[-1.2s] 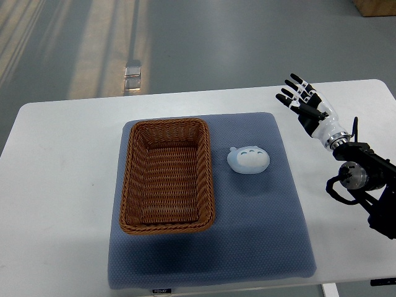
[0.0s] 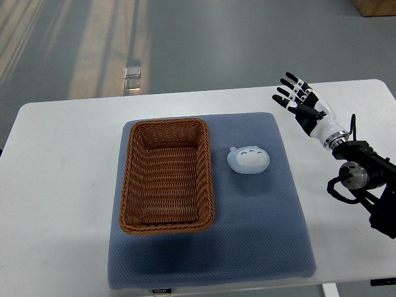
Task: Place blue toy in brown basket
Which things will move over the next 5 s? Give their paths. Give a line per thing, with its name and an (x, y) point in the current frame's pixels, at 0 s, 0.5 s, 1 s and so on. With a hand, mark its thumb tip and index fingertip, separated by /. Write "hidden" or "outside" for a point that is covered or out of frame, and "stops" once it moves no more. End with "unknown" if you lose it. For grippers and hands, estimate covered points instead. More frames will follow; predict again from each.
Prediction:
light blue plush toy: (248, 160) (248, 160) (248, 160) (248, 160) (248, 160) (248, 160) (248, 159) (249, 144) (211, 139) (178, 142) (172, 167)
white and black robot hand: (288, 109)/(273, 97) (268, 111)/(264, 99) (251, 118)/(254, 103) (248, 147)/(240, 120) (246, 176)/(225, 137) (248, 178)/(227, 140) (249, 175)/(231, 147) (248, 152)/(247, 126) (210, 149)/(208, 120) (180, 151)/(171, 120) (182, 167)/(158, 131)

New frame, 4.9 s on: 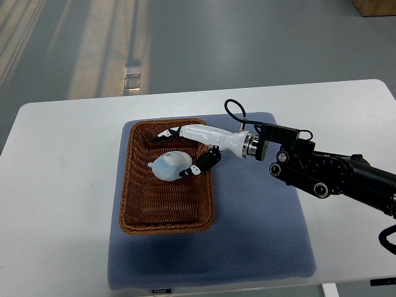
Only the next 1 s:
light blue plush toy: (171, 166) (172, 172) (169, 174)
white and black robot hand: (179, 174)/(153, 139) (191, 139)/(179, 97) (257, 109)/(243, 93)

